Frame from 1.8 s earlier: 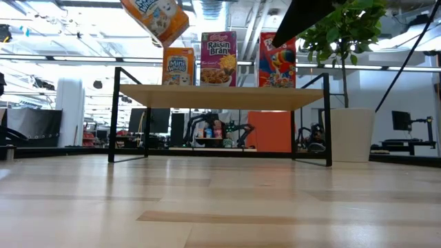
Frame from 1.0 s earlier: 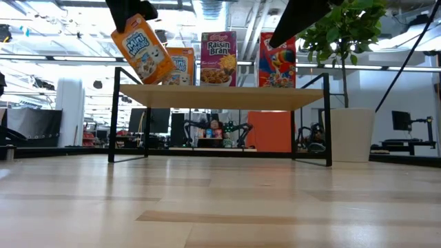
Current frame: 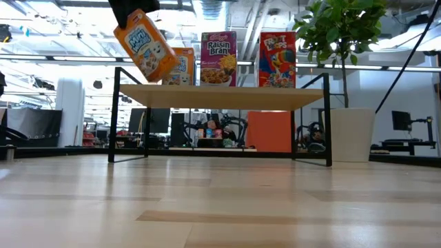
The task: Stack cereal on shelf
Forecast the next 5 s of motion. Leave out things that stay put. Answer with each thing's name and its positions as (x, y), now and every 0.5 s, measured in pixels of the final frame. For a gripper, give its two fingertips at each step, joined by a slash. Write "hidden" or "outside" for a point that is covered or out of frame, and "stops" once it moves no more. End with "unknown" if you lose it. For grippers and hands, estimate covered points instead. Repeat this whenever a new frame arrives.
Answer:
orange Mini Wheats cereal box: (146, 45) (148, 34) (150, 24) (149, 25) (149, 25) (149, 25) (149, 24) (143, 10) (150, 1) hidden hidden
robot's left gripper: (133, 34)/(125, 30) (136, 12)/(125, 7) (135, 11)/(125, 5) (133, 8)/(122, 1) (134, 8)/(123, 2) (135, 9)/(124, 3) (136, 9)/(126, 4) outside outside outside outside
robot's right gripper: outside outside outside (152, 3)/(166, 9) (152, 5)/(166, 11) (153, 8)/(166, 15) (156, 10)/(163, 14) outside outside outside outside

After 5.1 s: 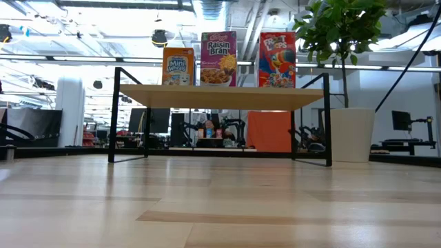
orange Mini Wheats cereal box: hidden hidden hidden hidden hidden (165, 34) (169, 44) (173, 55) (174, 58) stops
robot's left gripper: outside outside outside outside outside (160, 16)/(158, 14) (169, 37)/(166, 34) (171, 46)/(168, 43) (172, 47)/(168, 44) (171, 45)/(166, 40) (149, 41)/(146, 34)

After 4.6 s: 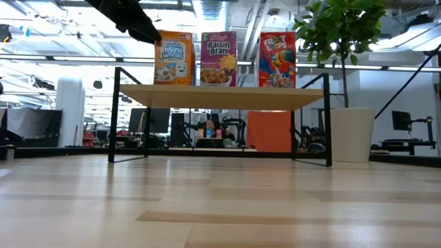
robot's left gripper: (168, 44)/(164, 39) (144, 36)/(140, 29) (129, 6)/outside (114, 37)/(96, 17) (117, 71)/(100, 54) (118, 75)/(105, 59) stops
robot's right gripper: outside outside outside outside/(348, 13) (350, 48)/(342, 58) (352, 77)/(345, 84) stops

